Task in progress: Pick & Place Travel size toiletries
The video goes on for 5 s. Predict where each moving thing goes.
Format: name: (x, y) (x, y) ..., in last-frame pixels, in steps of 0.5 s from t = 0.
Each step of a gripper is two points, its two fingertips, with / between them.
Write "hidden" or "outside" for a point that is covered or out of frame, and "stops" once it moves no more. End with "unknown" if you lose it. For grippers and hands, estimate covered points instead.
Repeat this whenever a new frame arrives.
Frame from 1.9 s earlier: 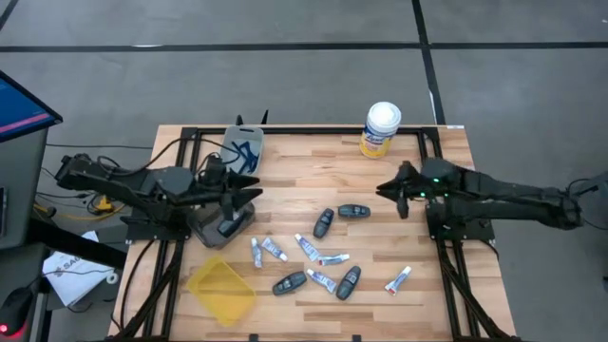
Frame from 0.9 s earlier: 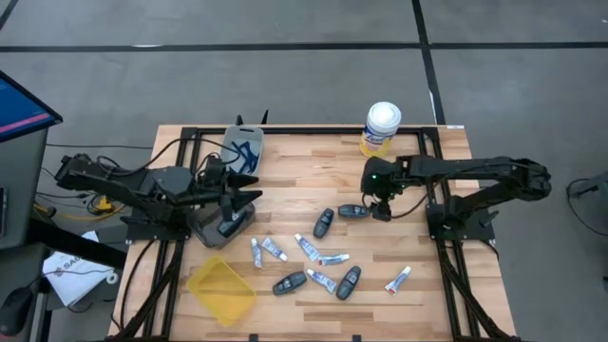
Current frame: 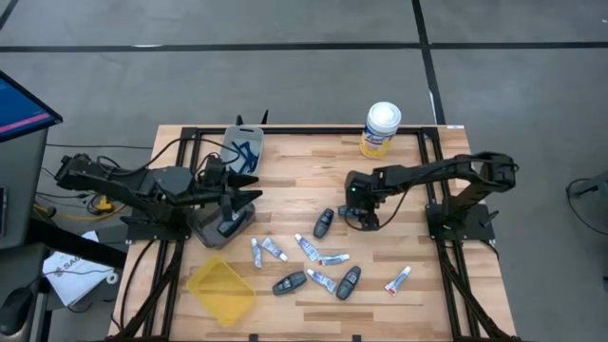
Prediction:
dark gray roll-on deodorant: (353, 211) (353, 211) (353, 208) (347, 198) (331, 179) (322, 179) (320, 184) (312, 185) (308, 186) stops
robot's left gripper: (259, 179)/(263, 191) (259, 179)/(263, 191) (259, 179)/(263, 191) (260, 179)/(264, 192) (281, 176)/(285, 193) (301, 171)/(307, 193) (304, 168)/(307, 192) (304, 166)/(307, 191) (312, 171)/(314, 196) (313, 170)/(314, 194) (314, 174)/(313, 189)
robot's right gripper: (358, 220)/(356, 205) (356, 220)/(355, 207) (356, 218)/(356, 208) (348, 206)/(348, 195) (329, 187)/(330, 175) (321, 191)/(320, 177) (320, 195)/(318, 181) (312, 200)/(309, 185) (307, 201)/(304, 187) stops

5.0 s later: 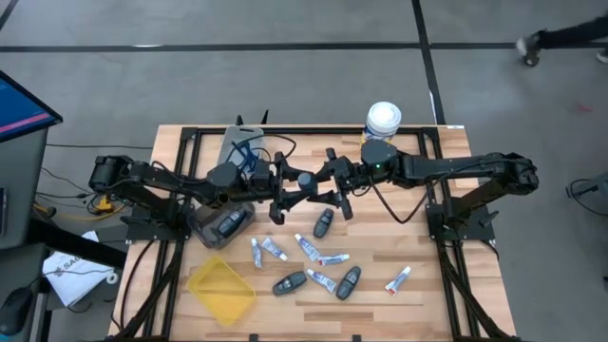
dark gray roll-on deodorant: (307, 184) (307, 183) (295, 182) (283, 180) (257, 188) (233, 200) (224, 208) stops
robot's left gripper: (314, 174)/(313, 189) (314, 173)/(313, 188) (313, 173)/(312, 188) (302, 171)/(303, 185) (261, 178)/(266, 188) (234, 194)/(242, 203) (228, 199)/(237, 207) (226, 195)/(237, 204) (234, 194)/(247, 204) (281, 185)/(290, 198) (320, 194)/(330, 208)
robot's right gripper: (307, 200)/(304, 186) (307, 201)/(304, 186) (307, 203)/(303, 185) (314, 200)/(310, 182) (334, 191)/(331, 173) (335, 192)/(332, 174) (335, 192)/(332, 175) (335, 192)/(332, 175) (339, 193)/(336, 176) (361, 194)/(359, 178) (364, 196)/(361, 180)

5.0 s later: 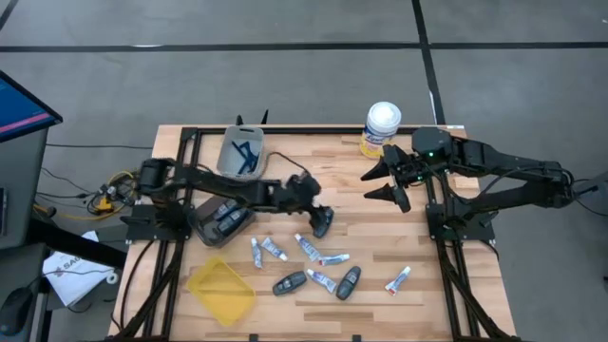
dark gray roll-on deodorant: (323, 223) (323, 223) (323, 221) (324, 222) (295, 205) (236, 213) (214, 216) (215, 214) (215, 216) (214, 218) hidden
robot's left gripper: (320, 194)/(330, 208) (324, 206)/(334, 221) (316, 216)/(325, 229) (317, 219)/(323, 229) (286, 204)/(293, 214) (218, 221)/(227, 229) (197, 230)/(207, 238) (210, 204)/(220, 212) (209, 205)/(218, 213) (205, 211)/(215, 219) (205, 211)/(216, 221)

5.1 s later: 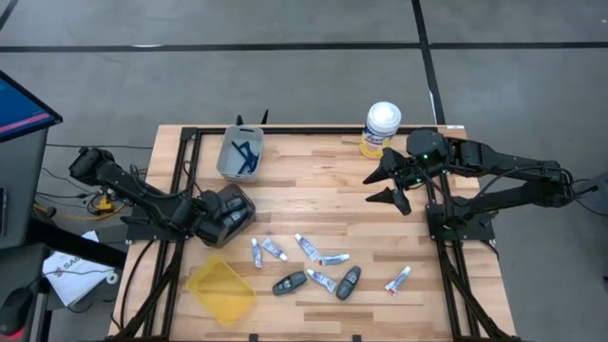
robot's left gripper: (205, 212)/(216, 222) (217, 218)/(229, 229) (277, 235)/(281, 250) (287, 257)/(289, 274) (283, 270)/(284, 288) (283, 276)/(282, 295) (292, 284)/(292, 303) (290, 282)/(292, 301) (290, 279)/(294, 297) (287, 276)/(290, 294) (292, 274)/(297, 291)

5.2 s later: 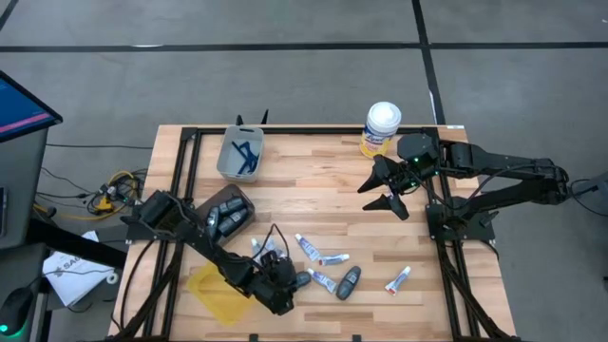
dark gray roll-on deodorant: (295, 282) (284, 262) (273, 241) (261, 220) (241, 213) (232, 210) (230, 212) (230, 215) (230, 216) (230, 216) hidden
robot's left gripper: (291, 274)/(296, 291) (289, 275)/(293, 286) (294, 264)/(300, 275) (255, 221)/(263, 229) (225, 222)/(234, 228) (222, 214)/(233, 220) (231, 215)/(241, 221) (252, 200)/(260, 206) (252, 194)/(257, 200) (253, 200)/(256, 209) (251, 217)/(250, 229)
robot's right gripper: (362, 208)/(358, 193) (362, 208)/(358, 193) (363, 208)/(358, 192) (363, 209)/(358, 192) (361, 201)/(357, 185) (358, 187)/(356, 171) (358, 182)/(356, 167) (358, 194)/(356, 179) (354, 219)/(347, 202) (343, 258)/(333, 241) (350, 285)/(342, 270)

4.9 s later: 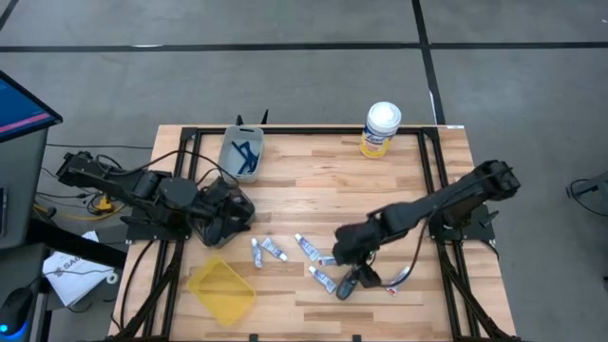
dark gray roll-on deodorant: (349, 283) (347, 280) (346, 277) (322, 261) (283, 238) (268, 225) (258, 215) (256, 195) (252, 192) stops
robot's left gripper: (252, 216)/(251, 228) (251, 218)/(250, 230) (251, 218)/(250, 230) (252, 216)/(250, 231) (260, 213)/(256, 234) (266, 209)/(262, 231) (267, 204)/(262, 227) (259, 182)/(258, 206) (264, 177)/(266, 203) (264, 180)/(265, 196) (262, 172)/(265, 188)
robot's right gripper: (345, 282)/(337, 266) (357, 287)/(349, 272) (353, 282)/(349, 271) (333, 285)/(329, 273) (290, 249)/(288, 236) (270, 230)/(269, 214) (265, 222)/(264, 206) (259, 204)/(259, 188) (256, 201)/(256, 185) (256, 202)/(256, 186) (259, 196)/(261, 177)

